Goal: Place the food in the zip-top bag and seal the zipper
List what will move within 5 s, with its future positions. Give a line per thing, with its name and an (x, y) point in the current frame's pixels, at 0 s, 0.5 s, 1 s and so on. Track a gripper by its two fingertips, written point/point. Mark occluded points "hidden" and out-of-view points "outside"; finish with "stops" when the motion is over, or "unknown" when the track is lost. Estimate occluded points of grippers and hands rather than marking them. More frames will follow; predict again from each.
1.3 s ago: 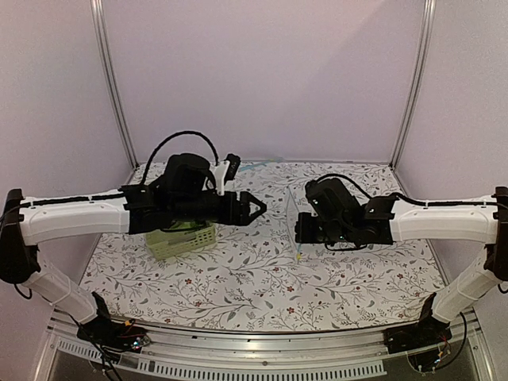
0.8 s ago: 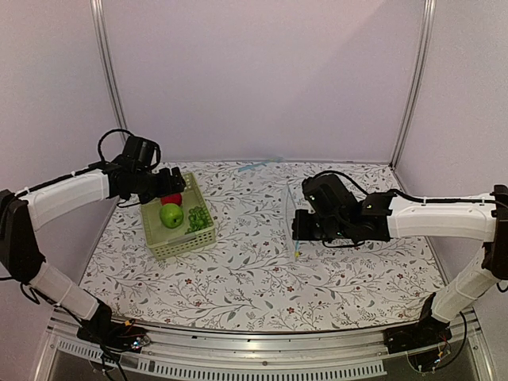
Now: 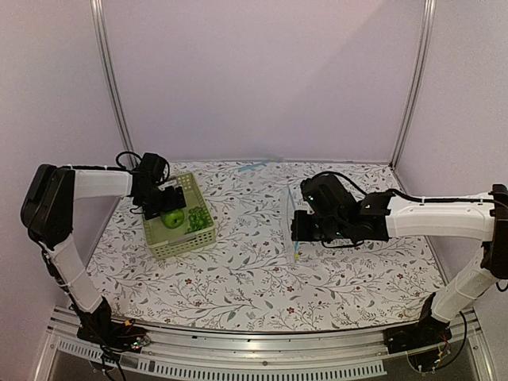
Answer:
clear zip-top bag: (293, 223) (288, 223) (283, 222) (279, 222) (279, 225) stops
green apple: (172, 217) (193, 203) (214, 190) (243, 183) (193, 198) (176, 220) (176, 225) (175, 227) (172, 230) stops
robot's left gripper: (159, 213)/(184, 205) (162, 217)/(179, 211) (161, 185)/(179, 178) (242, 181)/(254, 173) (189, 196)/(205, 187) (164, 224)/(189, 218) (168, 196)/(198, 192) (248, 214)/(273, 208) (254, 220)/(274, 216) (255, 226)/(270, 224) (260, 230)/(261, 230)
robot's right gripper: (292, 228)/(293, 228) (291, 226)/(292, 226) (283, 226)/(284, 226) (282, 227)/(282, 226) (282, 232)/(283, 232) (280, 233)/(280, 233) (277, 231)/(278, 231) (276, 231)/(277, 231) (276, 229)/(276, 229) (277, 228)/(278, 228) (302, 220)/(302, 220)

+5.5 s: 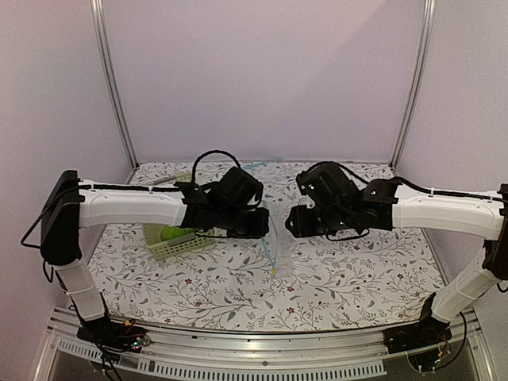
clear zip-top bag: (277, 240) (278, 244) (278, 244) (282, 243) (285, 243) (296, 241) (302, 240) (302, 240) (302, 240) (301, 239) (292, 234)
green apple: (172, 233) (172, 233) (172, 233) (172, 233) (172, 233) (172, 233) (172, 233) (172, 233) (171, 233) (177, 228) (213, 208)
robot's left gripper: (267, 230)/(267, 230) (269, 233)/(269, 233) (270, 233)/(270, 233) (265, 238)/(265, 238) (260, 236)/(261, 236) (259, 232)/(277, 231) (246, 220)/(268, 219) (167, 203)/(195, 196) (153, 232)/(181, 226) (164, 233)/(180, 229) (168, 198)/(183, 193)
robot's right gripper: (287, 224)/(301, 223) (283, 226)/(298, 226) (272, 244)/(284, 243) (280, 237)/(281, 237) (292, 230)/(292, 230) (298, 233)/(299, 233) (301, 233)/(302, 233) (300, 233)/(301, 233) (299, 233)/(300, 233) (298, 233)/(299, 233) (288, 229)/(288, 229)

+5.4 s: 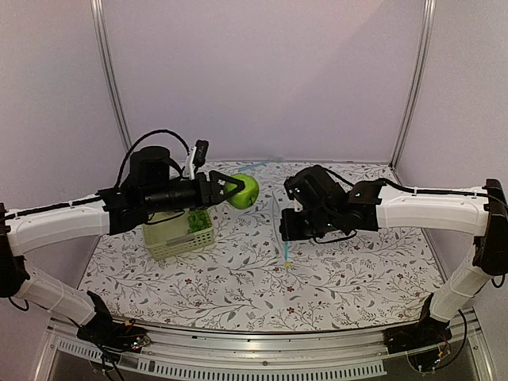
clear zip-top bag: (285, 230) (286, 231) (288, 233) (293, 234) (301, 235) (296, 232) (292, 228) (292, 232) (292, 240) (295, 243) (298, 241)
green apple: (241, 191) (272, 201) (275, 207) (275, 216) (272, 230) (276, 222) (281, 215) (277, 216) (273, 220) (274, 229) (280, 238)
robot's left gripper: (232, 190)/(242, 186) (266, 202)/(274, 195) (265, 208)/(275, 202) (262, 216)/(278, 214) (261, 229)/(278, 228) (265, 209)/(278, 206) (271, 215)/(283, 210) (268, 212)/(282, 208) (262, 218)/(278, 216) (266, 226)/(282, 225) (274, 237)/(288, 237)
robot's right gripper: (282, 229)/(282, 229) (284, 227)/(284, 227) (285, 225)/(285, 225) (287, 226)/(287, 226) (287, 222)/(287, 222) (288, 225)/(289, 225) (288, 228)/(288, 228) (288, 225)/(288, 225) (283, 225)/(284, 225) (283, 224)/(283, 225) (292, 220)/(292, 220)

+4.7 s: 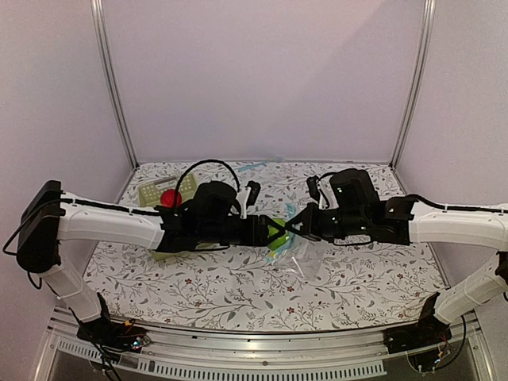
clear zip-top bag: (296, 244) (298, 236) (293, 223) (284, 224) (271, 222) (260, 223) (262, 227) (266, 233) (263, 231) (262, 237) (269, 245)
green apple: (275, 234) (273, 234) (222, 210) (178, 227) (171, 226) (175, 228) (175, 228) hidden hidden hidden hidden
robot's left gripper: (269, 232)/(284, 232) (270, 236)/(284, 237) (202, 204)/(218, 200) (163, 226)/(181, 222) (150, 204)/(179, 198) (232, 211)/(252, 207) (247, 217)/(264, 215) (245, 231)/(259, 230) (249, 232)/(249, 232) (258, 238)/(258, 238) (268, 248)/(268, 248)
robot's right gripper: (287, 225)/(287, 225) (293, 220)/(293, 220) (291, 220)/(291, 220) (286, 221)/(286, 221) (275, 222)/(275, 222) (261, 224)/(261, 224) (261, 224)/(261, 224) (265, 224)/(265, 224) (279, 223)/(280, 223) (278, 225)/(294, 223) (275, 228)/(281, 229)

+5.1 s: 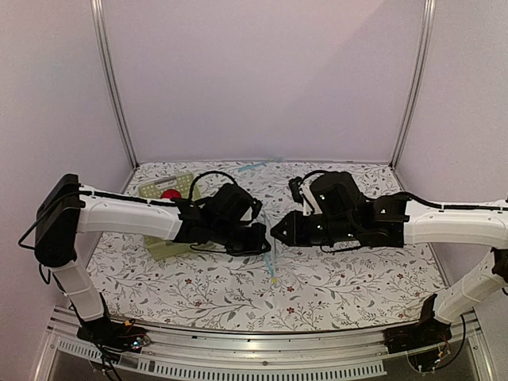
clear zip-top bag: (270, 246) (270, 246) (271, 248) (270, 244) (272, 240) (276, 241) (277, 241) (278, 241) (265, 245) (259, 239) (229, 205)
robot's left gripper: (269, 248)/(269, 248) (266, 248)/(266, 248) (264, 247)/(264, 247) (263, 246)/(263, 246) (268, 243)/(268, 243) (275, 237)/(275, 237) (270, 238)/(270, 238) (274, 242)/(274, 242) (265, 235)/(265, 235) (258, 232)/(258, 232) (230, 202)/(230, 202)
robot's right gripper: (271, 232)/(277, 233) (266, 233)/(271, 234) (259, 239)/(264, 239) (268, 240)/(273, 240) (264, 243)/(269, 243) (266, 239)/(271, 240) (284, 238)/(291, 238) (266, 243)/(275, 244) (270, 250)/(282, 251) (264, 236)/(282, 236) (271, 213)/(290, 213)

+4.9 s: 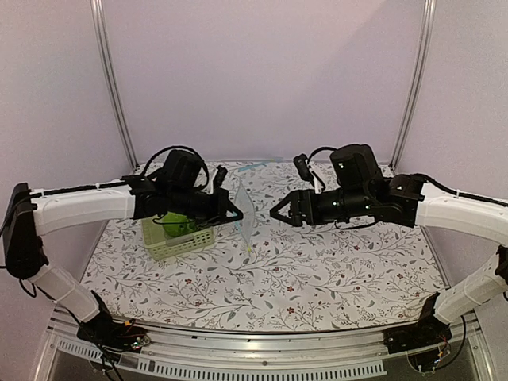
clear zip-top bag: (245, 215) (175, 176) (149, 180) (150, 185) (148, 183) (156, 196) (179, 233) (200, 252) (212, 257) (217, 257) (221, 256)
green apple: (175, 223) (175, 223) (175, 223) (175, 223) (188, 224) (227, 224) (272, 222) (287, 221) (287, 221) (278, 217) (271, 214)
pale green perforated basket: (178, 217) (178, 217) (178, 217) (178, 217) (192, 219) (234, 219) (275, 218) (288, 217) stops
round red fruit: hidden (171, 199) (171, 199) (170, 199) (181, 201) (218, 200) (265, 197) (279, 197) stops
bunch of green grapes: (198, 220) (198, 220) (198, 220) (197, 220) (212, 221) (254, 223) (296, 225) (309, 226) stops
robot's left gripper: (242, 216)/(242, 216) (167, 172)/(167, 172) (147, 179)/(147, 179) (148, 183)/(148, 183) (146, 178)/(146, 178) (148, 190)/(148, 190) (183, 237)/(183, 237) (213, 256)/(213, 256) (223, 257)/(223, 257) (227, 255)/(227, 255) (232, 252)/(232, 252)
robot's right gripper: (271, 213)/(289, 213) (246, 216)/(265, 215) (215, 222)/(231, 222) (201, 223)/(213, 223) (222, 218)/(223, 218) (287, 219)/(288, 219) (325, 228)/(330, 227) (318, 205)/(339, 203) (281, 217)/(301, 214) (279, 222)/(300, 216) (262, 210)/(286, 208)

